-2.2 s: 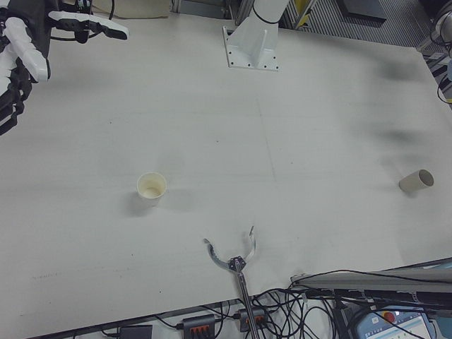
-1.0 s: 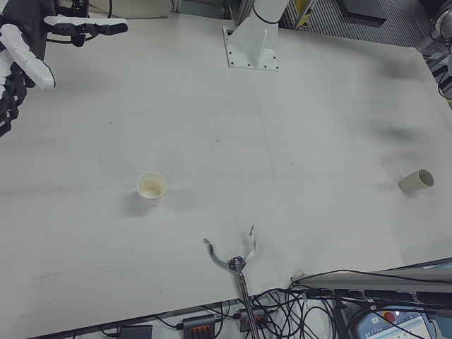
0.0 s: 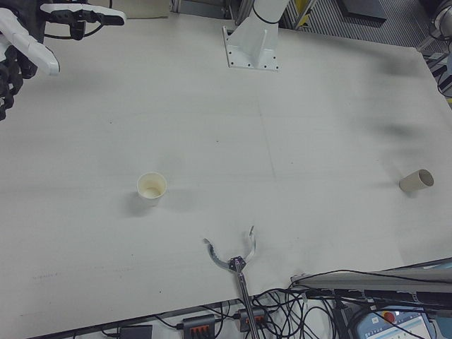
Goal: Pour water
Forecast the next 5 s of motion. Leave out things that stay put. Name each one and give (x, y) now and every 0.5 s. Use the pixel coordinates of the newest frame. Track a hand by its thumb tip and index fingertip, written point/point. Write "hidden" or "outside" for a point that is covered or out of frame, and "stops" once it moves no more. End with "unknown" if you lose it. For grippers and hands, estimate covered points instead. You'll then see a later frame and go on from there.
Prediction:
left robot hand: (124, 18)/(55, 72) (122, 16)/(52, 76) (119, 14)/(50, 79) (111, 27)/(45, 94) (103, 41)/(40, 110) (97, 47)/(36, 118) (95, 49)/(33, 120) (92, 50)/(31, 122) (89, 49)/(26, 122) (84, 48)/(19, 121) (79, 46)/(13, 120)
right robot hand: outside outside outside outside (442, 150)/(451, 184) (438, 151)/(451, 186) (431, 154)/(451, 191) (424, 156)/(451, 196) (410, 158)/(446, 198) (406, 161)/(443, 201) (404, 164)/(440, 205)

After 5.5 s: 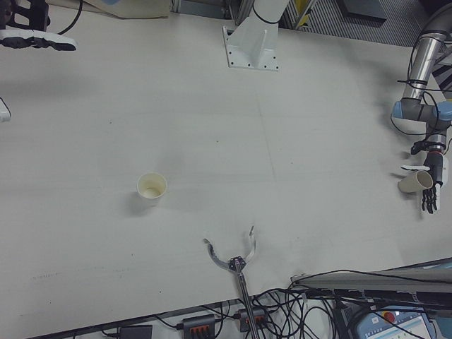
beige paper cup: (415, 182) (417, 180) (421, 177) (428, 173) (434, 169) (439, 163) (443, 157) stops
left robot hand: (75, 45)/(7, 119) (72, 49)/(4, 123) (68, 52)/(1, 126) (63, 55)/(1, 128) (59, 57)/(0, 130) (75, 90)/(20, 159) (107, 145)/(54, 208) (134, 161)/(94, 215) (162, 174)/(136, 220) (169, 174)/(147, 220) (174, 172)/(152, 218)
right robot hand: (402, 167)/(437, 208) (403, 167)/(425, 195) (406, 165)/(419, 186) (414, 159)/(427, 182) (421, 154)/(434, 178) (426, 147)/(440, 172) (430, 140)/(445, 166) stops

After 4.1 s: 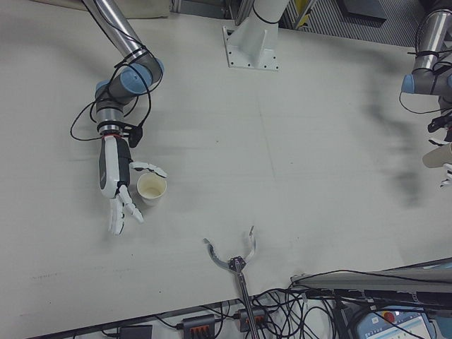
white paper cup: (152, 189) (153, 188) (153, 187) (153, 187) (153, 187) (152, 188) (158, 188) (163, 188) (167, 186) (175, 178) (187, 166)
beige paper cup: (442, 156) (442, 157) (441, 158) (441, 159) (441, 161) (440, 162) (441, 162) (442, 162) (443, 161) (434, 158) (418, 154)
left robot hand: (166, 176)/(142, 221) (170, 174)/(148, 220) (174, 172)/(152, 218) (172, 171)/(152, 217) (170, 171)/(151, 216) (168, 174)/(150, 216) (174, 178)/(164, 213) (179, 180)/(175, 209) (182, 177)/(179, 202) (191, 168)/(188, 194) (204, 156)/(202, 185)
right robot hand: (429, 140)/(444, 165) (428, 141)/(443, 166) (427, 142)/(443, 167) (426, 144)/(442, 168) (426, 145)/(442, 170) (425, 147)/(442, 172) (425, 147)/(442, 172) (426, 147)/(443, 171) (427, 147)/(445, 170) (417, 143)/(435, 167) (401, 138)/(417, 163)

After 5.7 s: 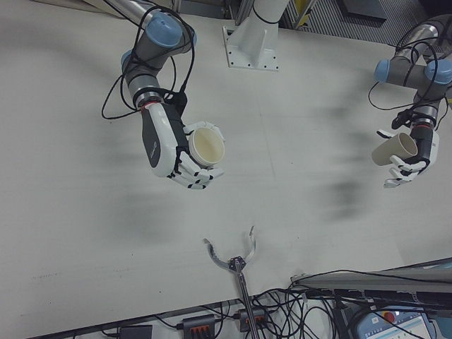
white paper cup: (204, 148) (224, 126) (263, 102) (283, 87) (291, 77) (294, 75) (289, 72) (260, 48) (217, 37) (166, 56) (122, 107)
beige paper cup: (395, 149) (372, 143) (333, 126) (312, 115) (302, 109) (296, 106) (303, 109) (360, 133) (410, 152) (438, 161) (441, 161)
left robot hand: (223, 139)/(222, 172) (239, 114)/(243, 147) (273, 86)/(286, 118) (292, 72)/(309, 99) (300, 65)/(319, 87) (304, 63)/(323, 82) (299, 60)/(318, 80) (271, 32)/(289, 56) (226, 22)/(241, 52) (177, 48)/(182, 82) (144, 106)/(134, 138)
right robot hand: (378, 131)/(391, 157) (357, 125)/(367, 150) (322, 110)/(325, 131) (304, 100)/(302, 119) (295, 94)/(291, 111) (290, 91)/(284, 106) (296, 93)/(292, 109) (347, 115)/(351, 138) (392, 134)/(404, 160) (419, 146)/(436, 170) (422, 147)/(440, 171)

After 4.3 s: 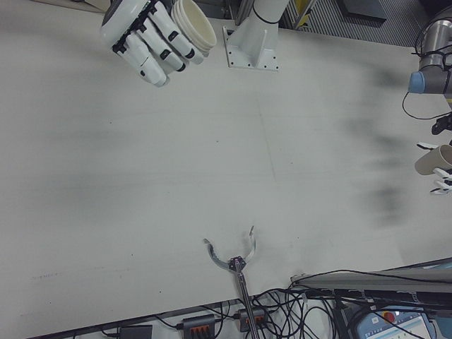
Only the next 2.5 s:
white paper cup: (183, 37) (139, 88) (99, 134) (91, 152) (88, 161) (91, 161)
beige paper cup: (436, 160) (440, 161) (443, 162) (443, 164) stops
left robot hand: (189, 25)/(201, 60) (157, 84)/(152, 117) (127, 136)/(109, 168) (117, 152)/(101, 184) (113, 161)/(99, 191) (115, 161)/(103, 190)
right robot hand: (417, 145)/(434, 170) (420, 147)/(438, 171) (423, 149)/(442, 172) (424, 151)/(443, 174) (425, 152)/(443, 174) (427, 154)/(445, 174)

